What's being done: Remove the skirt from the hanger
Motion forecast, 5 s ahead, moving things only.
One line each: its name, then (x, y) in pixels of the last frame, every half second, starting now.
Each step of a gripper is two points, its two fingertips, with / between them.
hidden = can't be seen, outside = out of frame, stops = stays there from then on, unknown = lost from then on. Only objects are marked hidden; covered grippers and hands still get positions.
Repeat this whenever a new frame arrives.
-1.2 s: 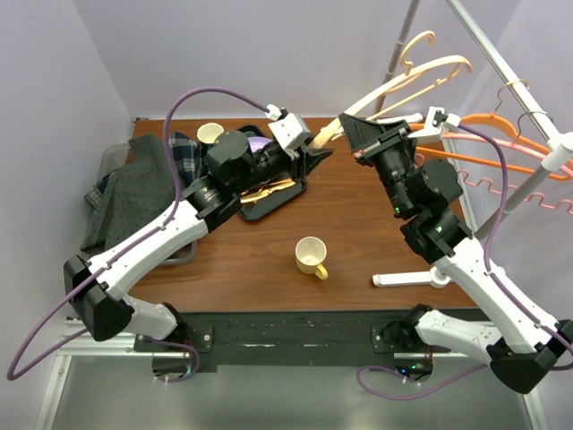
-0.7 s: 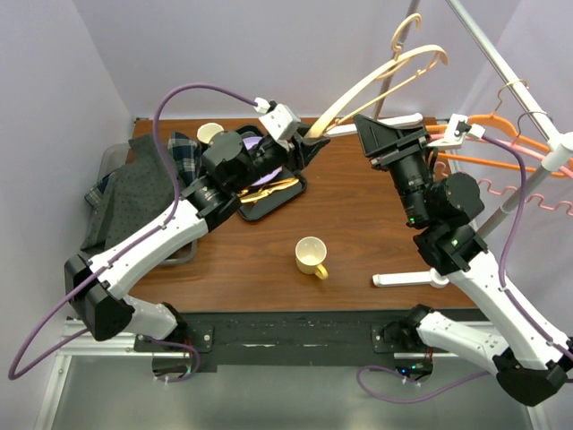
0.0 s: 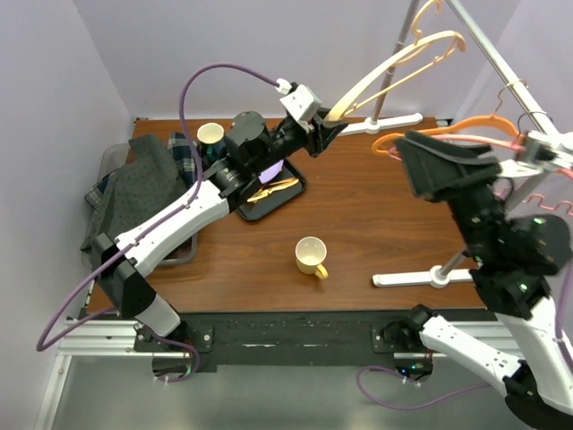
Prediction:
cream plastic hanger: (401, 66) (431, 63) (439, 62) (437, 68) stops
dark grey dotted skirt: (136, 194) (136, 194) (136, 194) (136, 194) (136, 194) (136, 194) (136, 194) (139, 191) (144, 190) stops
robot's left gripper: (340, 113)/(347, 121) (370, 104)/(376, 111) (380, 102)/(385, 109) (341, 119)/(364, 140) (232, 151)/(267, 161) (188, 198)/(222, 198) (137, 201)/(155, 182) (105, 251)/(109, 226) (129, 258)/(133, 242) (104, 199)/(115, 171) (155, 183)/(168, 174)
robot's right gripper: (394, 136)/(404, 128) (487, 164)/(484, 141) (479, 162)/(478, 143) (413, 155)/(429, 148) (358, 170)/(387, 169) (335, 193)/(366, 188) (340, 194)/(369, 187) (343, 202)/(365, 189) (344, 204)/(364, 188) (335, 201)/(356, 188) (326, 201)/(347, 189)

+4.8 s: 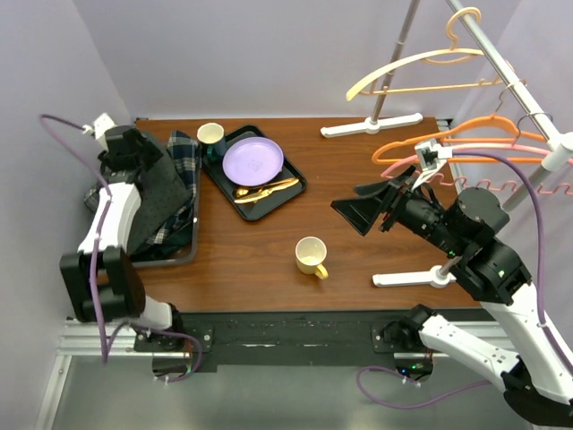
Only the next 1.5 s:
robot's left gripper: (133, 166)/(151, 151) (154, 184)/(167, 173) (162, 144)/(192, 136) (197, 160)/(222, 179)
robot's right gripper: (331, 200)/(351, 187) (330, 204)/(350, 191) (337, 202)/(360, 192) (340, 196)/(368, 189)

